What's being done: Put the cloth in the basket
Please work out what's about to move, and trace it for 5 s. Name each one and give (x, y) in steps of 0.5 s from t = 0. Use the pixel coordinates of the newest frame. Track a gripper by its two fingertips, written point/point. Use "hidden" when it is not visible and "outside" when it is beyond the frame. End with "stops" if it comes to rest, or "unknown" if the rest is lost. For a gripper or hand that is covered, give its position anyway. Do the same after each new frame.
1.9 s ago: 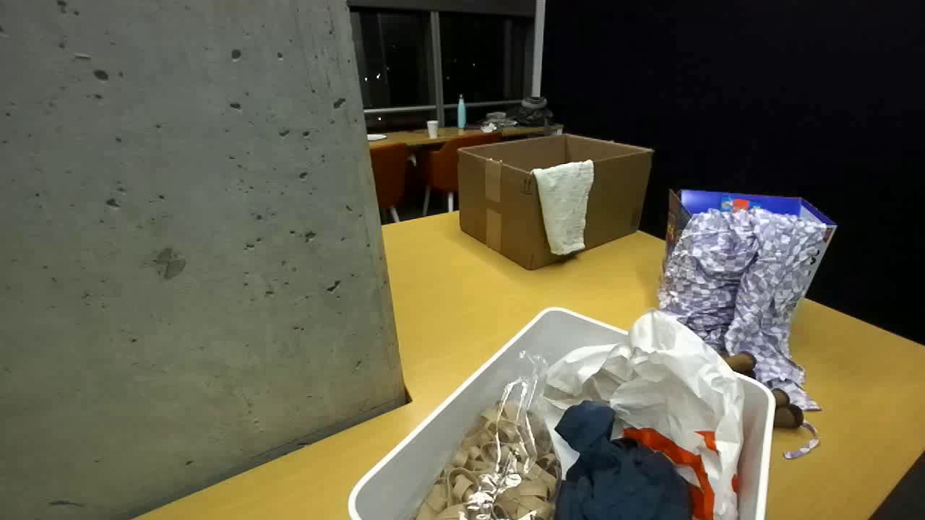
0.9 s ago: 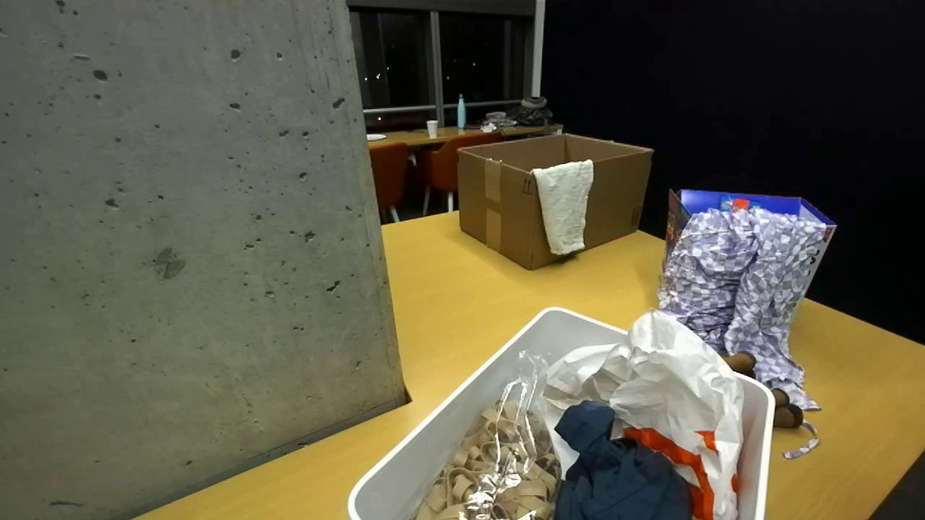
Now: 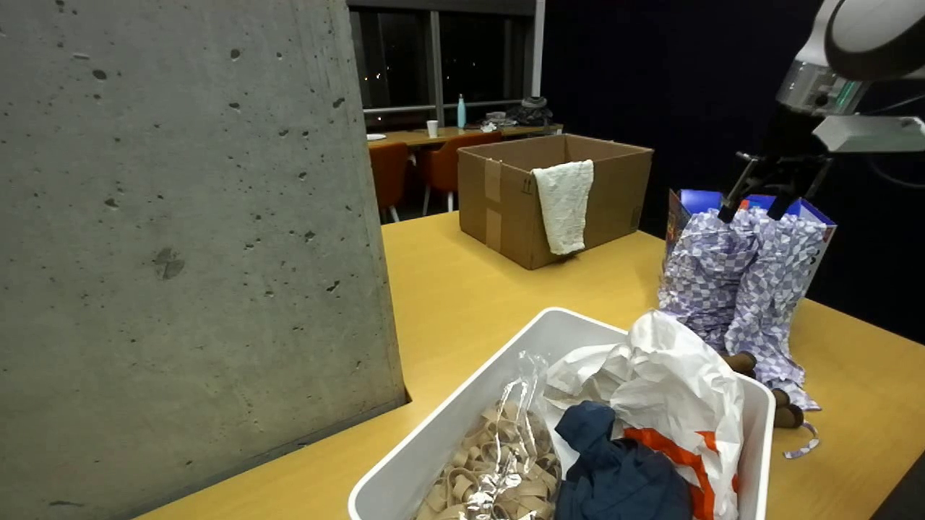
purple checkered cloth: (739, 293) (739, 293) (739, 293) (739, 293) (739, 293) (739, 291) (747, 281) (775, 259) (765, 270) (717, 292) (701, 326)
gripper: (773, 217)/(728, 221) (782, 244)/(731, 244) (827, 234)/(769, 231) (804, 220)/(749, 218) (777, 238)/(737, 238) (762, 227)/(751, 227) (785, 199)/(782, 199) (834, 134)/(831, 134) (796, 115)/(792, 115) (753, 160)/(750, 161) (710, 230)/(709, 231)

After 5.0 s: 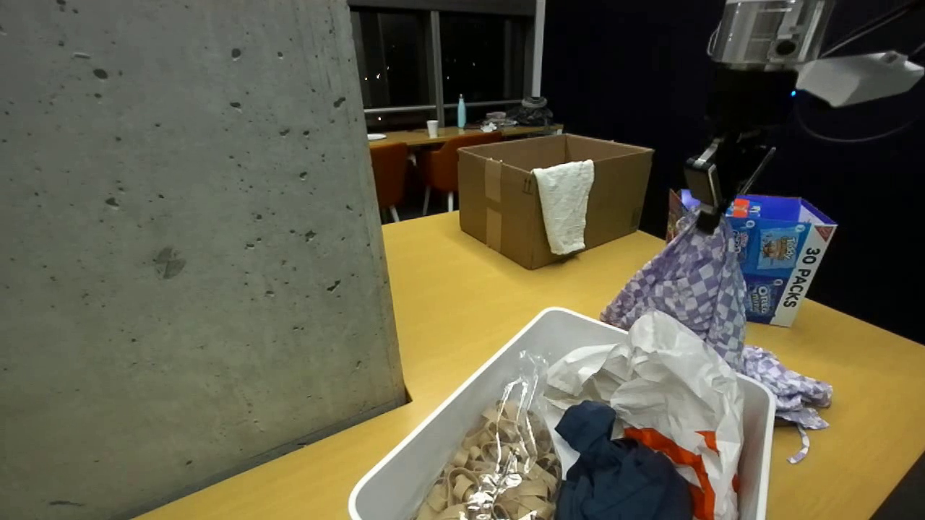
purple checkered cloth: (701, 326) (715, 367) (715, 371) (715, 371) (715, 371) (715, 371) (712, 368) (703, 364) (692, 360) (685, 356) (683, 354)
gripper: (710, 230)/(709, 231) (752, 255)/(737, 263) (832, 265)/(794, 286) (805, 283)/(769, 305) (802, 280)/(765, 302) (779, 331)/(742, 353) (751, 361)/(715, 381) (717, 364)/(686, 381) (698, 367)/(686, 374) (691, 360)/(691, 360) (681, 359)/(681, 359)

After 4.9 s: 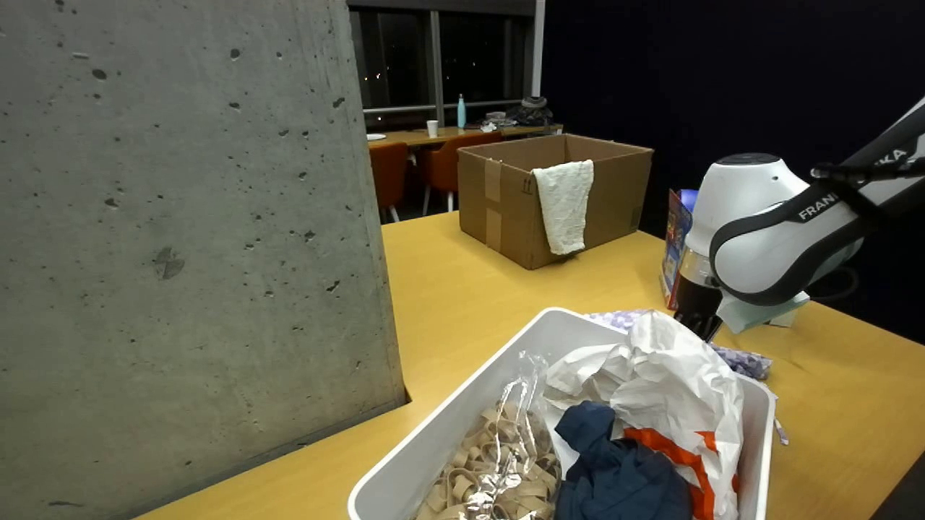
purple checkered cloth: (679, 354) (692, 356) (704, 359) (716, 361) (719, 364) (724, 384) (728, 392) (726, 386) (730, 374) (759, 354) (789, 338)
gripper: (683, 358)/(683, 358) (710, 353)/(710, 353) (752, 335)/(752, 335) (758, 328)/(750, 330) (742, 341)/(713, 351) (735, 388)/(694, 401) (729, 402)/(705, 408) (719, 393)/(719, 393) (740, 348)/(740, 348) (800, 296)/(800, 296) (834, 257)/(834, 257)

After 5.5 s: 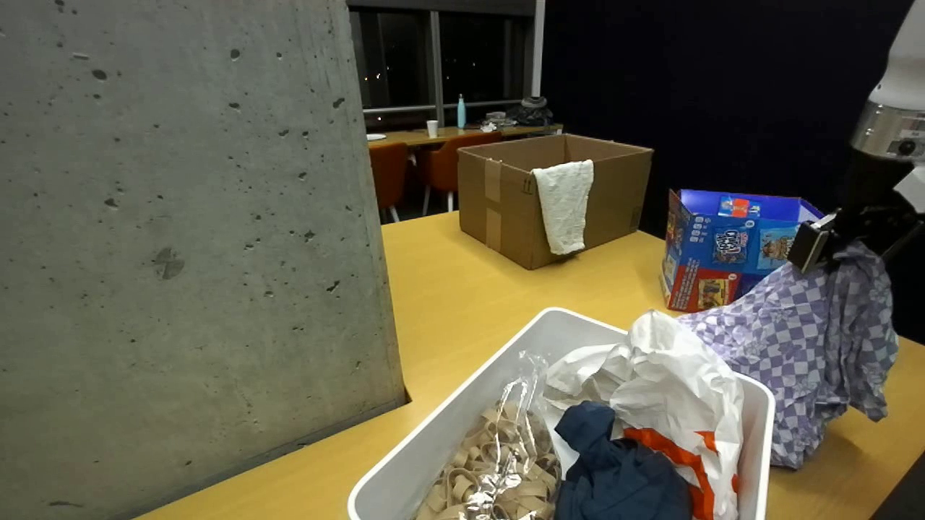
purple checkered cloth: (793, 351) (793, 377) (793, 403) (793, 404) (782, 398) (760, 385) (750, 379) (749, 367) (765, 303) (766, 202) (716, 176)
gripper: (832, 280)/(832, 280) (838, 305)/(807, 309) (815, 307)/(758, 316) (775, 359)/(723, 369) (751, 374)/(703, 385) (711, 370)/(680, 380) (690, 370)/(682, 372) (700, 351)/(700, 351) (750, 277)/(750, 277) (768, 165)/(768, 165) (721, 111)/(721, 111)

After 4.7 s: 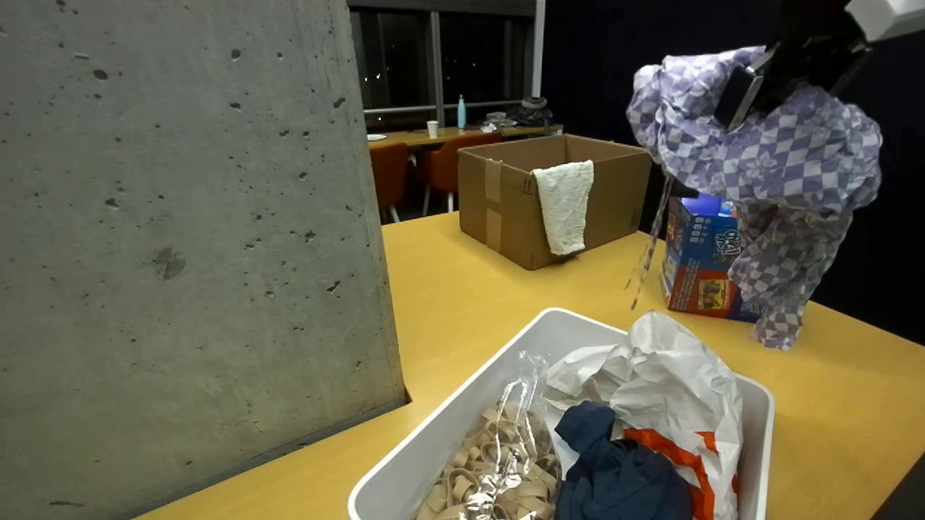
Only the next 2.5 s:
purple checkered cloth: (766, 168) (690, 187) (596, 309) (581, 370) (566, 431) (525, 424)
gripper: (761, 131)/(761, 131) (674, 142)/(674, 142) (586, 272)/(586, 272) (570, 386)/(570, 386) (577, 406)/(556, 434) (639, 339)/(573, 390)

